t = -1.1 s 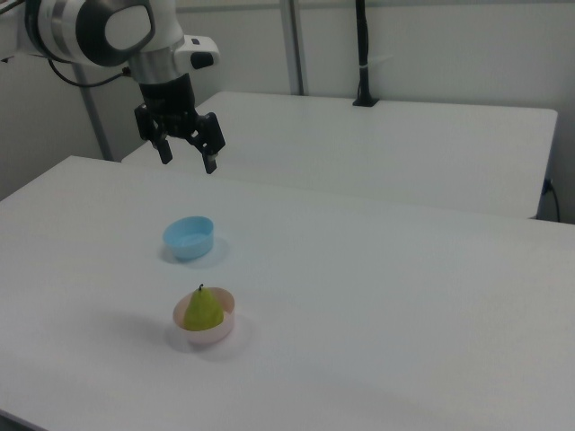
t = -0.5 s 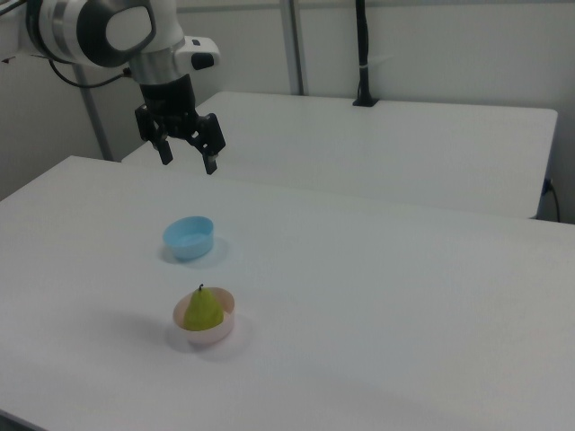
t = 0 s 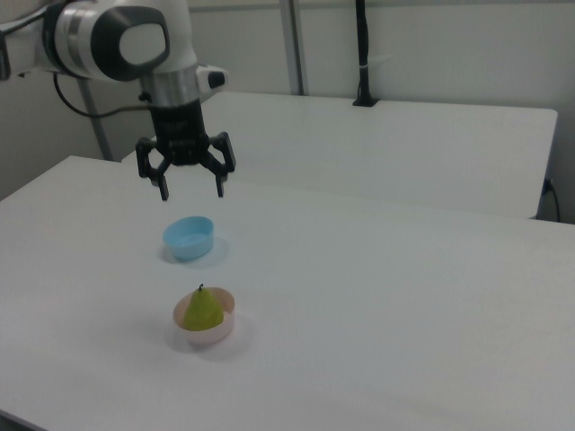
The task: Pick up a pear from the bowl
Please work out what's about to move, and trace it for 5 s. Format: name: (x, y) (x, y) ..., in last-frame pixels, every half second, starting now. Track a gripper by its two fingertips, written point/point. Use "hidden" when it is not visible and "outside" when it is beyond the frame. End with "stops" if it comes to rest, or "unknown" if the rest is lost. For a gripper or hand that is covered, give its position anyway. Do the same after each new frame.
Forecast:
green pear: (203, 311) (203, 311) (203, 311) (203, 310) (202, 310) (204, 294) (210, 241) (256, 254) (305, 271) (349, 286) (352, 290)
gripper: (220, 196)/(169, 200) (233, 248)/(184, 249) (227, 284)/(182, 282) (220, 305)/(177, 304) (216, 313)/(189, 313) (217, 298)/(190, 297) (224, 241)/(197, 241) (276, 225)/(249, 224) (333, 257)/(306, 254) (366, 287)/(339, 285) (371, 297)/(344, 294)

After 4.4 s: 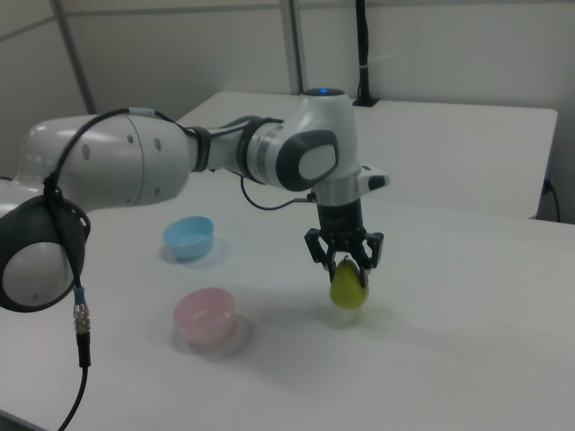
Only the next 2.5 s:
green pear: (349, 286) (352, 290) (355, 294) (358, 298) stops
gripper: (364, 284)/(337, 282) (371, 297)/(344, 294) (379, 295)/(336, 291) (364, 247)/(319, 244) (264, 175)/(219, 170) (199, 171)/(155, 165)

